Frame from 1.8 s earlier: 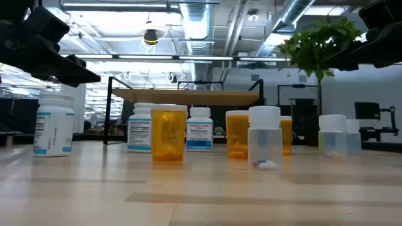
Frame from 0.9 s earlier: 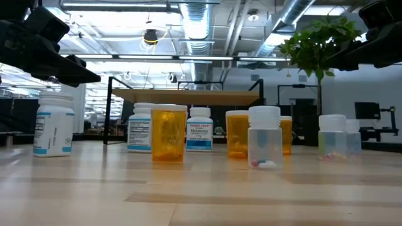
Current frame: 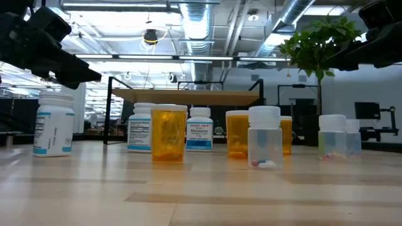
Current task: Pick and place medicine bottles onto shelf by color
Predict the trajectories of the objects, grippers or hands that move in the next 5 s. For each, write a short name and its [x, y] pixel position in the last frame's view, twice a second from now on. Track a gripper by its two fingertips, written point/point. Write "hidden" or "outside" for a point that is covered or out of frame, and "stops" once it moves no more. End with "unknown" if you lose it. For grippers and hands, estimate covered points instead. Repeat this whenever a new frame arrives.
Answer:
small clear bottle: [350, 139] [350, 139] [350, 139] [350, 139] [350, 139] [350, 139] [350, 139] [350, 139] [348, 129] [279, 67] [235, 58]
robot's left gripper: [100, 76]/[89, 67] [99, 80]/[91, 65] [105, 56]/[95, 39] [106, 54]/[97, 39] [106, 54]/[97, 38] [106, 55]/[97, 40] [106, 56]/[97, 41] [106, 57]/[97, 42] [106, 58]/[96, 44] stops
robot's right gripper: [344, 60]/[322, 66] [339, 43]/[321, 60] [324, 17]/[312, 40] [334, 32]/[329, 50] [363, 95]/[352, 98] [359, 101]/[344, 105] [359, 122]/[345, 122] [359, 134]/[345, 132] [356, 130]/[350, 129] [282, 54]/[279, 56] [231, 46]/[232, 46]

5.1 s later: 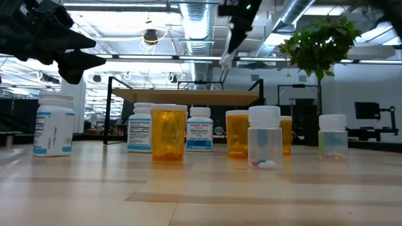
small clear bottle: [228, 59] [234, 78] [233, 76] [232, 75] [236, 82] [236, 80] [238, 86] stops
robot's left gripper: [105, 61]/[96, 47] [105, 63]/[95, 50] [105, 62]/[95, 50] [105, 62]/[95, 50] [105, 62]/[95, 51] [104, 65]/[94, 54] stops
robot's right gripper: [228, 54]/[228, 53] [236, 73]/[236, 74] [237, 65]/[238, 68] [233, 71]/[234, 72] [237, 77]/[238, 79] [239, 77]/[240, 78] [238, 82]/[239, 83] [238, 81]/[240, 84] [236, 66]/[238, 70] [238, 50]/[239, 56] [244, 75]/[245, 76]

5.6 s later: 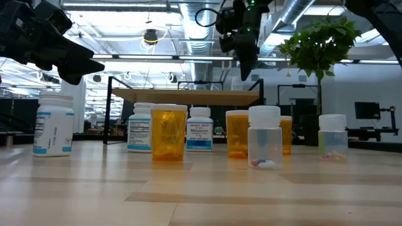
robot's right gripper: [244, 80]/[244, 81] [242, 84]/[242, 85] [235, 85]/[236, 85] [233, 84]/[234, 85] [254, 57]/[254, 59] [316, 50]/[317, 53] [316, 81]/[317, 87] [340, 98]/[350, 108] [315, 88]/[326, 95] [321, 111]/[333, 109] [325, 127]/[336, 122]

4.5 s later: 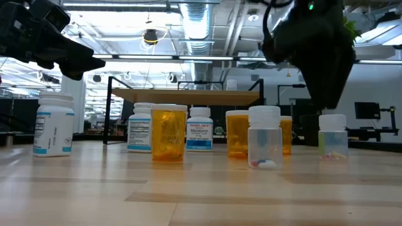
clear bottle with colorful pills: [333, 137] [334, 137] [334, 137] [285, 77] [227, 14] [221, 13] [215, 21] [210, 31] [208, 35] [216, 48] [231, 61]
robot's left gripper: [105, 64]/[94, 55] [105, 64]/[94, 55] [105, 64]/[94, 55] [104, 65]/[94, 57] [100, 80]/[88, 75] stops
robot's right gripper: [321, 111]/[333, 109] [325, 127]/[336, 122] [332, 125]/[338, 123] [281, 60]/[290, 64] outside/[237, 7] outside/[230, 4] [213, 11]/[223, 18] [208, 21]/[216, 28] [208, 22]/[216, 29] [210, 32]/[218, 38] [236, 56]/[244, 59]

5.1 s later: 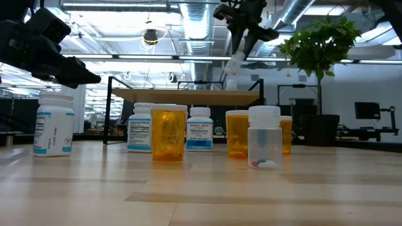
clear bottle with colorful pills: [235, 63] [228, 58] [226, 55] [226, 55] [226, 55] [234, 59] [234, 77] [238, 82] stops
robot's right gripper: [233, 55]/[241, 58] [227, 48]/[233, 51] [225, 45]/[231, 49] [225, 45]/[232, 49] [226, 46]/[231, 50] [235, 50]/[237, 53] [238, 70]/[238, 70] [241, 75]/[241, 76] [241, 75]/[241, 76] [241, 74]/[240, 76] [238, 68]/[238, 70]

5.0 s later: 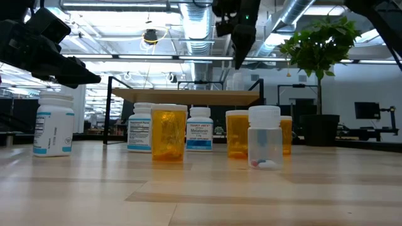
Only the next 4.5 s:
robot's left gripper: [99, 81]/[88, 76] [99, 81]/[88, 76] [99, 81]/[88, 76] [99, 81]/[88, 76] [99, 81]/[88, 76] [101, 83]/[94, 73] [104, 83]/[100, 73] stops
robot's right gripper: [238, 68]/[238, 70] [244, 30]/[246, 34] outside [229, 35]/[234, 39] [239, 38]/[242, 41] [249, 51]/[250, 53] [258, 65]/[258, 67] [252, 69]/[251, 71] [247, 78]/[246, 79] [241, 78]/[241, 79]

